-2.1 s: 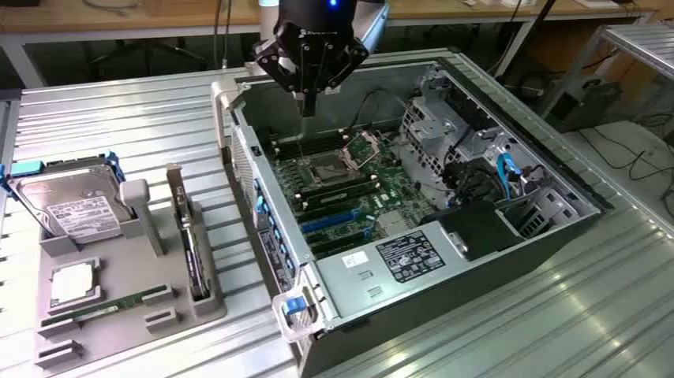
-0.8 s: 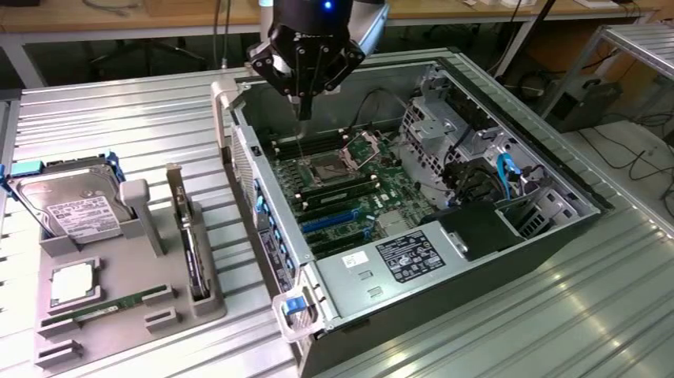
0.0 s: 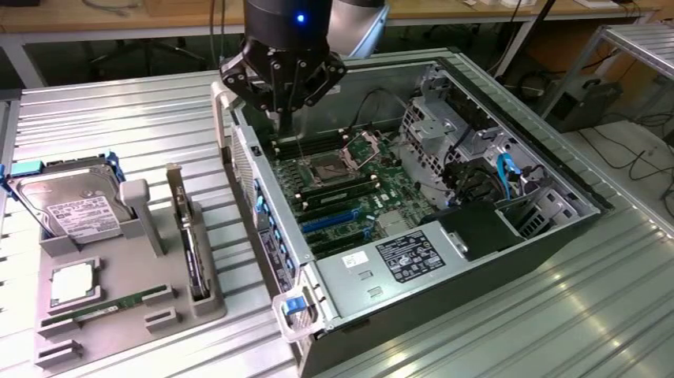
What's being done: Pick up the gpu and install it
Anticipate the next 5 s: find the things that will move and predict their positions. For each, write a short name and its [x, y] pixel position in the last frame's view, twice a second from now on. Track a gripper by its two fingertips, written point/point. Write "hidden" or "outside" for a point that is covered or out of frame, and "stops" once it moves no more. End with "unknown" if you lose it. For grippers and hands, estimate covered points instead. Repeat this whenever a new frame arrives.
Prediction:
gripper: [282, 134]/[281, 134] [267, 142]/[267, 142] [241, 156]/[240, 156] [211, 176]/[210, 176] [182, 194]/[182, 194] [182, 194]/[181, 195] [182, 194]/[181, 195] [185, 194]/[178, 195] [195, 192]/[168, 197] [195, 198]/[170, 203] [197, 205]/[172, 211]

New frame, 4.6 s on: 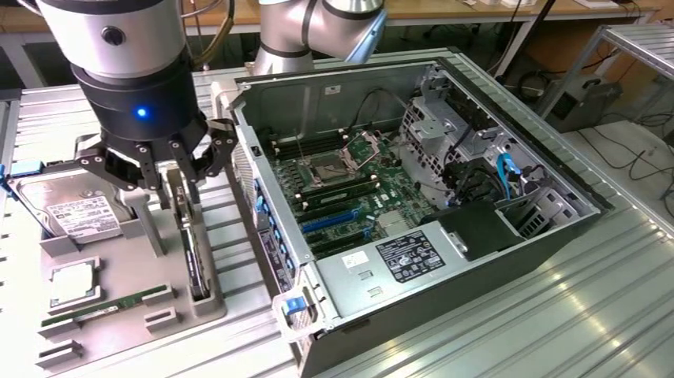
gripper: [196, 200]/[170, 205] [198, 207]/[173, 212] [199, 212]/[175, 218] [200, 217]/[176, 223] [200, 223]/[177, 228] [199, 228]/[176, 233] [200, 232]/[177, 237] [201, 236]/[179, 241] [202, 240]/[180, 245] [202, 246]/[180, 251] [198, 247]/[184, 250]

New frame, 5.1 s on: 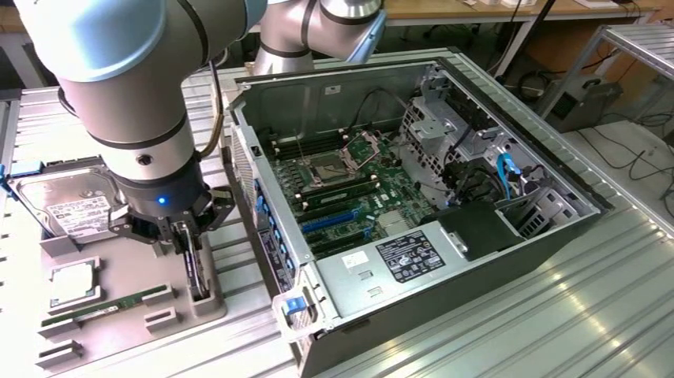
graphics card: [191, 247] [191, 247] [191, 247] [192, 247] [191, 242] [190, 238] [190, 233] [190, 220] [191, 206] [191, 191] [199, 180]
gripper: [198, 247]/[184, 250] [198, 247]/[184, 250] [197, 247]/[184, 250] [198, 246]/[185, 250] [199, 245]/[185, 248] [198, 241]/[185, 245] [197, 234]/[184, 238] [196, 219]/[181, 223] [195, 207]/[180, 211] [196, 191]/[180, 195] [205, 173]/[187, 177]

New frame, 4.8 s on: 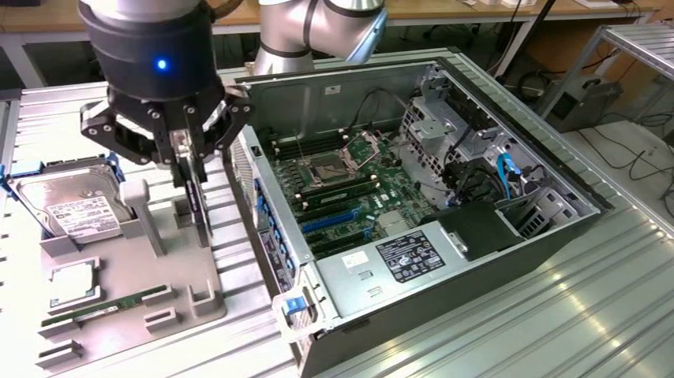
graphics card: [192, 183] [209, 176] [227, 169] [244, 163] [273, 156] [297, 153] [317, 150] [333, 148] [347, 145] [360, 144] [372, 144]
gripper: [200, 180]/[183, 184] [213, 166]/[195, 169] [231, 153]/[213, 156] [250, 147]/[233, 150] [275, 142]/[258, 145] [299, 138]/[283, 140] [322, 137]/[308, 139] [339, 135]/[326, 137] [354, 132]/[341, 135] [367, 132]/[356, 134] [377, 135]/[366, 137]

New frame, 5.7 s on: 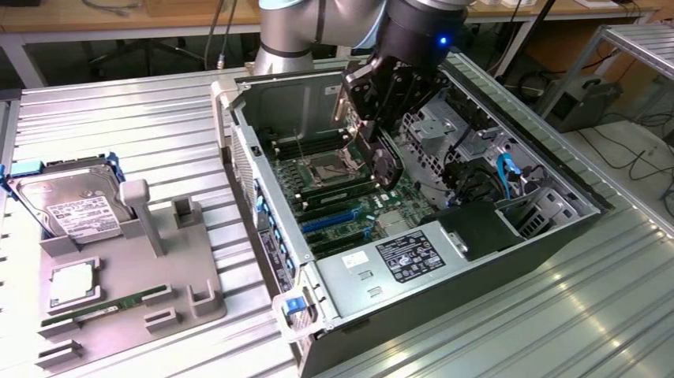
graphics card: [375, 144] [375, 144] [375, 144] [374, 143] [373, 143] [372, 143] [370, 143] [368, 144] [366, 145] [363, 146] [361, 149]

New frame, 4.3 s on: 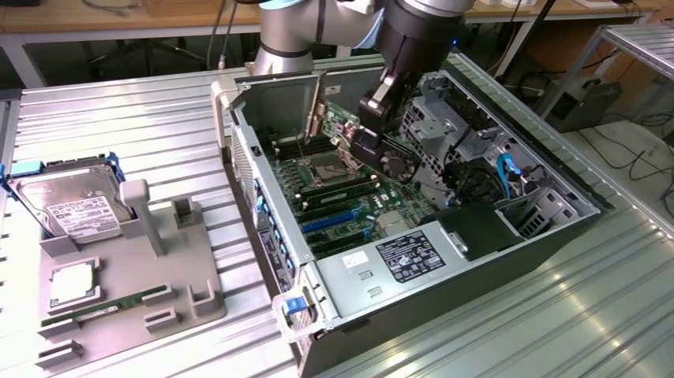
graphics card: [364, 145] [362, 148] [359, 151] [356, 154] [355, 158] [353, 163] [352, 168] [351, 172] [350, 177] [347, 182] [345, 186]
gripper: [377, 138]/[371, 144] [375, 140]/[371, 147] [374, 143]/[371, 151] [372, 147]/[370, 155] [370, 151]/[370, 159] [369, 155]/[370, 164] [368, 158]/[370, 167] [367, 161]/[370, 170] [365, 165]/[370, 174] [361, 169]/[365, 178] [358, 175]/[363, 184]

